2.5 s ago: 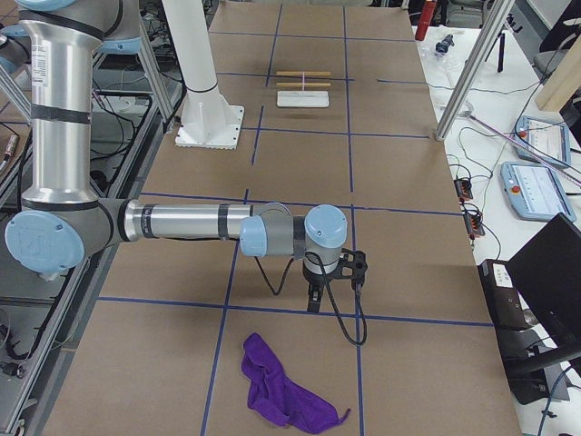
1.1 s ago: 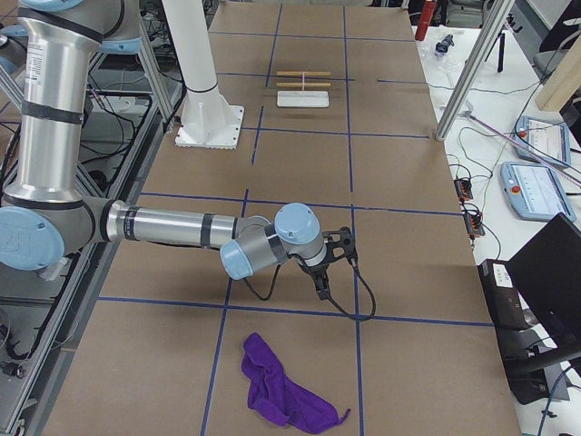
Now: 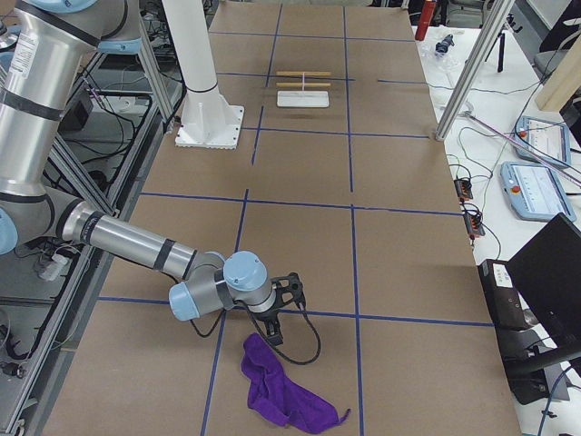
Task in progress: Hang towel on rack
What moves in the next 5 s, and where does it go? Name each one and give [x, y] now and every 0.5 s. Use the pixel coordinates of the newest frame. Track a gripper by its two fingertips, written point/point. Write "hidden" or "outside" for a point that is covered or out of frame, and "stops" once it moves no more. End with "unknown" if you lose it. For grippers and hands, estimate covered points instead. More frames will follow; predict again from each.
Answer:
purple towel: [285, 391] [285, 391] [284, 391] [285, 388] [291, 373] [318, 299] [334, 227] [345, 164] [339, 137] [332, 110] [327, 101]
robot's left gripper: outside outside outside outside outside outside [354, 1]/[345, 8] [350, 28]/[347, 31] [337, 55]/[340, 57] [333, 65]/[340, 67] [328, 77]/[336, 80]
robot's right gripper: [272, 308]/[279, 338] [255, 325]/[263, 353] [248, 337]/[256, 362] [255, 347]/[257, 350] [277, 321]/[278, 323] [315, 266]/[317, 267] [347, 197]/[348, 199] [342, 135]/[343, 136] [334, 97]/[335, 97] [326, 85]/[328, 85] [320, 74]/[321, 75]

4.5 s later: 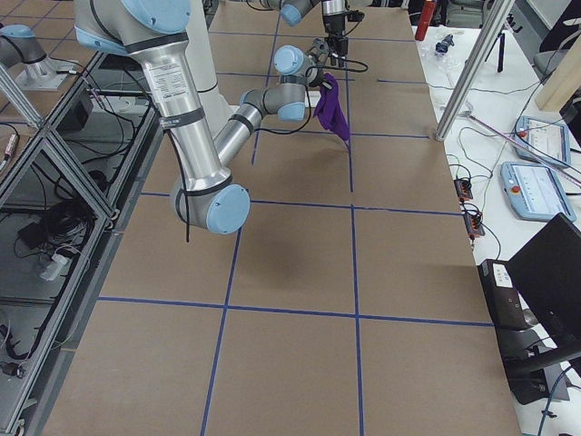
purple towel: [331, 108] [327, 100] [322, 94] [320, 93] [320, 97] [316, 99] [314, 94] [315, 86] stops
robot's left gripper: [333, 66]/[340, 68] [328, 78]/[336, 81] [321, 85]/[328, 88] [324, 88]/[325, 88] [324, 87]/[324, 87] [319, 80]/[319, 80] [316, 73]/[316, 74] [313, 67]/[313, 67] [313, 66]/[313, 66] [317, 60]/[315, 65] [335, 34]/[328, 43]
robot's right gripper: [326, 84]/[327, 85] [320, 73]/[321, 74] [317, 67]/[319, 67] [317, 66]/[318, 67] [313, 71]/[315, 72] [304, 85]/[317, 97] [313, 114]/[327, 128] [320, 143]/[337, 156] [322, 150]/[339, 162] [326, 157]/[342, 171] [325, 194]/[336, 213]

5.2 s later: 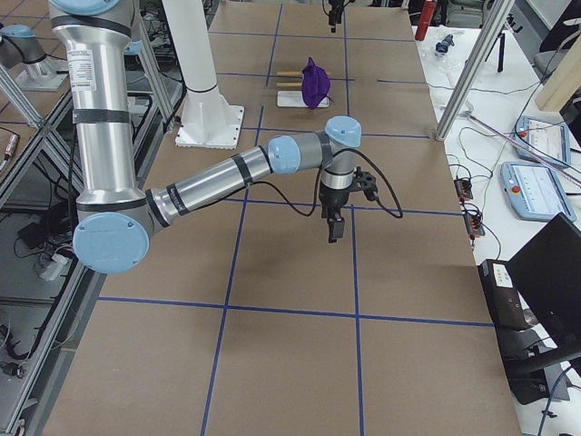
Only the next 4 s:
robot's left gripper: [338, 24]/[332, 33] outside/[334, 8] outside outside stops
robot's right gripper: [325, 219]/[331, 241] [308, 252]/[308, 280] [295, 278]/[292, 310] [300, 278]/[298, 309] stops

